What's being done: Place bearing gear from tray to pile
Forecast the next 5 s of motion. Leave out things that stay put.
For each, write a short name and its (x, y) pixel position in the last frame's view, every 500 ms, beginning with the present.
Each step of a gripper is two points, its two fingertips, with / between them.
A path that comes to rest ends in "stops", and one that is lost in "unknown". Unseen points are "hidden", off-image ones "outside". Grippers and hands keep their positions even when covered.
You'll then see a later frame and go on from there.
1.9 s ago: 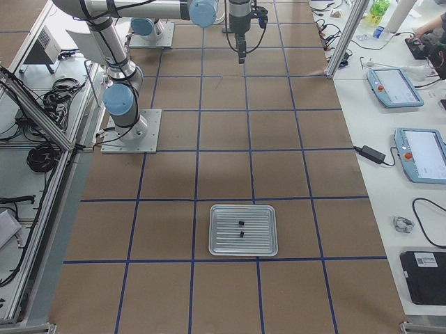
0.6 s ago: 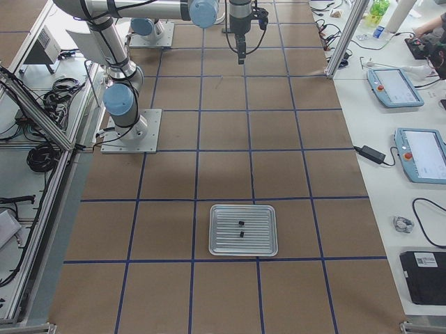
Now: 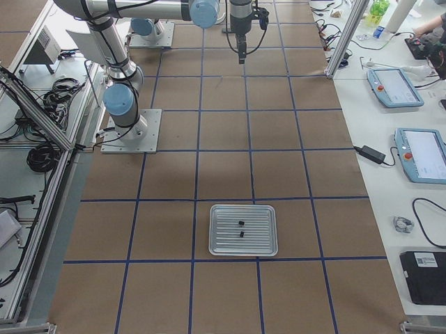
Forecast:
robot's right gripper: (240, 50)/(242, 64) (241, 49)/(243, 64) (244, 50)/(246, 65) (248, 62)/(250, 77) (252, 107)/(255, 125) (250, 156)/(254, 177) (244, 187)/(246, 209) (243, 204)/(243, 226) (244, 208)/(243, 228) (243, 212)/(242, 228) (243, 216)/(243, 228)

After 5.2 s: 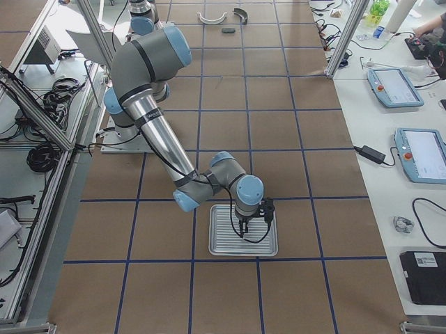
small black bearing gear: hidden hidden (249, 211) (256, 185) (262, 140) (260, 102) (254, 85) (246, 75) (240, 68) stops
robot's right gripper: (243, 217)/(243, 228) (243, 220)/(242, 225) (243, 216)/(243, 219) (256, 184)/(256, 187) (263, 136)/(263, 138) (261, 99)/(261, 101) (250, 75)/(250, 77) (243, 68)/(243, 70) (239, 68)/(239, 70) (238, 69)/(238, 71) (240, 63)/(239, 74)

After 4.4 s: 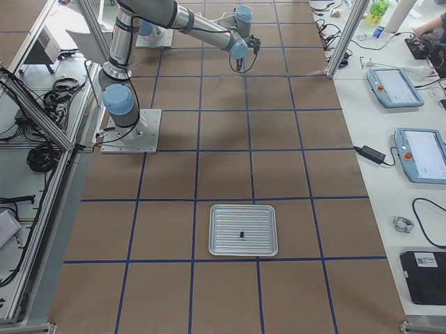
robot's left gripper: outside outside outside/(236, 1) (237, 9)/(236, 18) (239, 33)/(238, 43) (240, 54)/(240, 64) (239, 63)/(239, 73) (238, 66)/(237, 76) (238, 66)/(238, 75) stops
robot's right gripper: (238, 69)/(238, 71) (239, 64)/(238, 74) (247, 64)/(246, 76) (254, 73)/(254, 86) (255, 99)/(256, 114) (252, 126)/(254, 143) (241, 155)/(244, 174) (238, 178)/(240, 198) (239, 191)/(242, 211) (242, 205)/(246, 226) (240, 214)/(245, 235)

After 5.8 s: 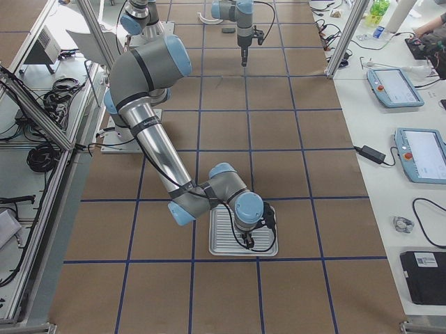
small black bearing gear: (244, 65) (251, 41) hidden hidden hidden hidden hidden (228, 24) stops
small black bearing gear: (242, 235) (242, 235) (242, 235) (242, 235) (242, 235) (242, 235) (242, 235) (244, 234) (249, 221) (253, 183) (255, 148)
robot's left gripper: (244, 62)/(244, 65) (250, 40)/(250, 43) (250, 19)/(250, 22) (245, 7)/(244, 9) (240, 12)/(239, 14) (230, 18)/(230, 20) (228, 22)/(228, 24) (227, 24)/(227, 26) (229, 20)/(228, 25) (236, 13)/(235, 21) (244, 10)/(245, 18)
robot's right gripper: (240, 221)/(247, 243) (240, 223)/(246, 241) (240, 224)/(245, 239) (241, 225)/(244, 237) (242, 228)/(245, 238) (242, 229)/(244, 237) (241, 231)/(243, 237) (243, 228)/(245, 234) (249, 206)/(251, 212) (252, 168)/(253, 173) (258, 138)/(259, 143)

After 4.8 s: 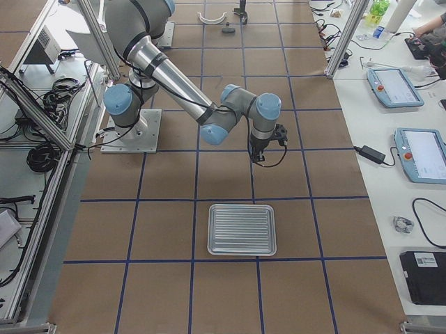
small black bearing gear: (255, 160) (255, 128) (253, 101) (246, 84) (240, 74) (236, 73) (233, 73) stops
robot's left gripper: (241, 10)/(242, 18) (247, 9)/(249, 17) outside/(246, 5) outside/(237, 0) outside outside outside outside outside/(237, 5) (238, 17)/(239, 26) (237, 40)/(237, 51)
robot's right gripper: (256, 149)/(257, 154) (259, 121)/(259, 125) (254, 98)/(253, 101) (246, 82)/(246, 85) (240, 70)/(239, 73) (236, 68)/(235, 71) (235, 69)/(235, 72) (237, 65)/(236, 75) (246, 70)/(247, 82) (248, 77)/(250, 90) (245, 65)/(247, 78)

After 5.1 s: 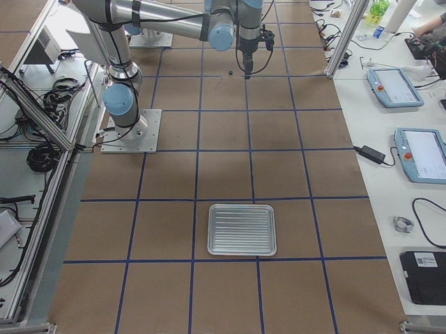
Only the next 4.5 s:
small black bearing gear: (231, 72) (231, 72) (231, 72) (231, 73) (231, 74) (232, 73) (236, 66) (239, 60) hidden hidden
robot's left gripper: (236, 43)/(236, 54) (233, 60)/(233, 71) (231, 67)/(231, 78) (230, 69)/(230, 79) (230, 73)/(230, 77) (231, 73)/(231, 76) (236, 66)/(236, 69) (241, 49)/(241, 52) (244, 32)/(243, 35) (242, 22)/(242, 24)
robot's right gripper: (245, 63)/(247, 77) (245, 51)/(249, 65) (243, 47)/(249, 60) (244, 46)/(250, 59) (243, 46)/(247, 60) stops

